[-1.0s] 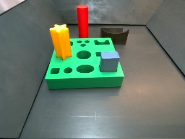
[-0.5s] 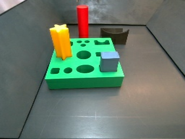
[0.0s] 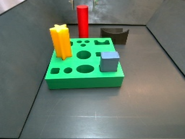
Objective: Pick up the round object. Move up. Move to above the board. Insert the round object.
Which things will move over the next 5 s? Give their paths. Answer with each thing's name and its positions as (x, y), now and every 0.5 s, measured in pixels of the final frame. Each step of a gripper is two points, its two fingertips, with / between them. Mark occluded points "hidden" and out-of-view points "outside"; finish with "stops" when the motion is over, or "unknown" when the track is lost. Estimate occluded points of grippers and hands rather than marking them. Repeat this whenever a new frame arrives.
red cylinder: (83, 23) (83, 23) (83, 23) (83, 21) (83, 19) (83, 16) (82, 9) (76, 0) (76, 0) (77, 0) (83, 0)
gripper: (93, 11)/(75, 10) (93, 18)/(76, 16) (93, 18)/(76, 17) (88, 17)/(80, 17) (88, 16)/(80, 16) (88, 15)/(80, 14) (88, 3)/(79, 3) outside outside outside outside

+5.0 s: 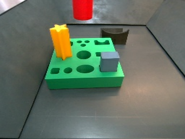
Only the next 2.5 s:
red cylinder: (83, 0) (85, 0) (90, 11) (86, 22) (82, 29) (83, 37)
gripper: outside outside outside (94, 16)/(81, 14) (87, 27)/(76, 24) (91, 30)/(79, 28)

